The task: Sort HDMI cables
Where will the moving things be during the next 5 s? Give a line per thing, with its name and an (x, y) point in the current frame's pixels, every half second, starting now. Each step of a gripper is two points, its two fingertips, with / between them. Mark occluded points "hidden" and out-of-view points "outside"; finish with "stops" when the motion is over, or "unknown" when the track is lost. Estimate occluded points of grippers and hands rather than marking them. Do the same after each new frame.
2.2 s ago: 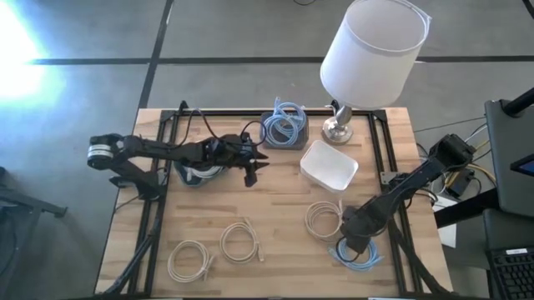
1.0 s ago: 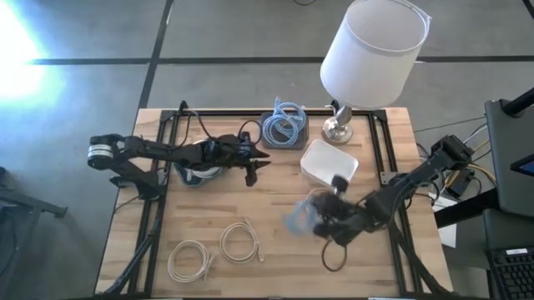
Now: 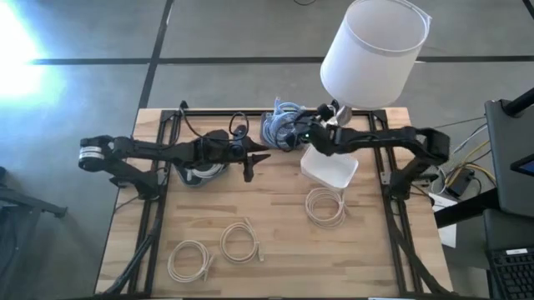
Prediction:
coiled beige cable: (325, 208) (325, 208) (325, 208) (325, 208) (325, 208) (325, 208) (322, 210) (318, 214) (317, 199) (329, 168) (338, 156)
robot's right gripper: (299, 116)/(300, 116) (290, 119)/(291, 119) (292, 120)/(295, 115) (300, 160)/(303, 155) (318, 193)/(322, 189) (317, 222)/(318, 217) (315, 227)/(317, 223) (314, 231)/(315, 229) (309, 227)/(309, 226) (315, 172)/(315, 172) (322, 164)/(323, 164)

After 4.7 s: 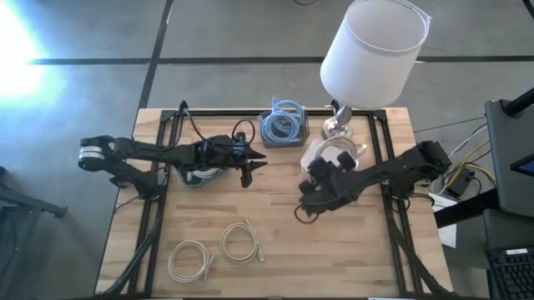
coiled beige cable: (336, 153) (340, 159) (340, 157) (336, 155) (334, 156) (334, 162) stops
robot's left gripper: (265, 157)/(266, 162) (265, 156)/(266, 161) (265, 156)/(266, 161) (265, 156)/(266, 161) (265, 157)/(266, 161) (265, 158)/(266, 162) (260, 197)/(259, 202) (242, 220)/(241, 225) (252, 217)/(249, 224) (253, 223)/(247, 235) (252, 222)/(251, 226)
robot's right gripper: (318, 164)/(319, 163) (322, 164)/(323, 163) (323, 163)/(324, 163) (319, 162)/(320, 162) (319, 163)/(323, 161) (307, 167)/(313, 161) (296, 171)/(301, 166) (297, 172)/(301, 167) (295, 172)/(300, 167) (295, 173)/(299, 168) (291, 176)/(295, 171)

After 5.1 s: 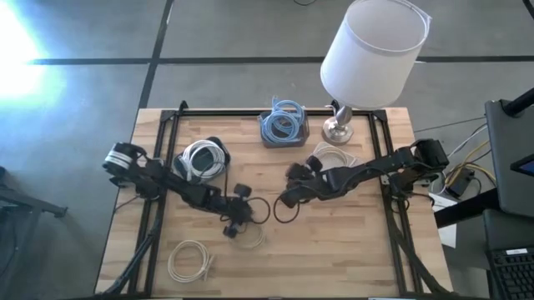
coiled beige cable: (246, 231) (267, 197) (271, 190) (275, 187) (287, 179) (326, 159) (329, 163) (332, 167) stops
robot's left gripper: (254, 215)/(253, 219) (264, 185)/(264, 190) (269, 178)/(269, 183) (269, 177)/(270, 182) (269, 178)/(271, 188) (268, 178)/(270, 188) (268, 178)/(270, 188) (268, 178)/(270, 188) (249, 203)/(247, 213) (207, 237)/(207, 246) (199, 237)/(197, 245)
robot's right gripper: (286, 179)/(290, 174) (272, 187)/(274, 180) (274, 191)/(277, 183) (277, 184)/(277, 182) (292, 177)/(293, 175) (333, 152)/(334, 151) (340, 161)/(343, 158) (341, 150)/(347, 144) (309, 150)/(314, 145) (307, 154)/(311, 149) (305, 153)/(310, 147)

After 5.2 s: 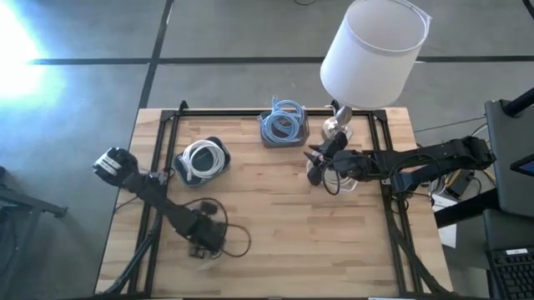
coiled beige cable: (198, 247) (253, 191) (259, 180) (260, 179) (261, 179) (262, 178) (266, 174) (293, 169) (290, 179) (285, 184) (285, 185)
robot's left gripper: (210, 232)/(209, 234) (247, 174)/(247, 175) (253, 164)/(253, 164) (252, 162)/(252, 163) (255, 162)/(255, 163) (256, 164)/(257, 164) (257, 165)/(259, 169) (257, 166)/(261, 172) (256, 165)/(261, 171) (257, 167)/(261, 174) (258, 170)/(261, 177)
robot's right gripper: (305, 152)/(309, 147) (286, 172)/(288, 166) (274, 179)/(276, 173) (276, 179)/(278, 173) (275, 181)/(277, 175) (275, 180)/(276, 176) (279, 177)/(280, 174) (295, 165)/(296, 163) (306, 163)/(306, 163) (289, 189)/(289, 185) (287, 202)/(287, 198)

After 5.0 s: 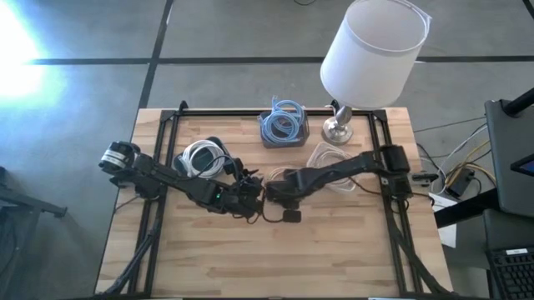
coiled beige cable: (285, 185) (285, 185) (293, 181) (313, 163) (334, 149) (346, 158) (347, 163) (344, 166) stops
robot's left gripper: (258, 170)/(261, 177) (254, 172)/(257, 178) (250, 169)/(253, 173) (250, 168)/(252, 172) (250, 168)/(252, 172) (250, 168)/(252, 172) (251, 168)/(253, 172) (251, 168)/(253, 173) (225, 160)/(228, 165) (218, 175)/(219, 180) (211, 178)/(211, 184)
robot's right gripper: (287, 202)/(287, 198) (287, 202)/(288, 198) (293, 197)/(293, 197) (309, 183)/(309, 183) (336, 165)/(336, 165) (344, 172)/(344, 172) (328, 180)/(330, 177) (323, 175)/(325, 172) (328, 171)/(329, 169) (320, 203)/(319, 200) (333, 196)/(332, 193)

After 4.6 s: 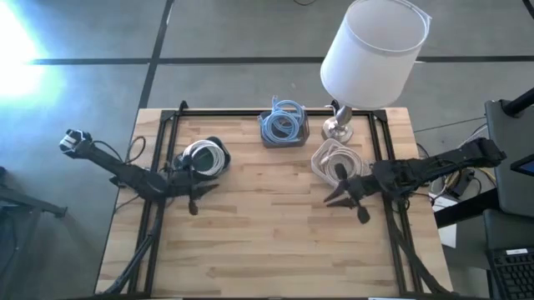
robot's left gripper: (217, 177)/(218, 182) (211, 180)/(211, 185) (209, 178)/(209, 184) (209, 179)/(210, 184) (210, 179)/(211, 184) (212, 193)/(212, 199) (212, 199)/(211, 204) (213, 191)/(212, 197) stops
robot's right gripper: (325, 205)/(324, 202) (334, 194)/(333, 191) (335, 196)/(334, 194) (338, 196)/(336, 193) stops

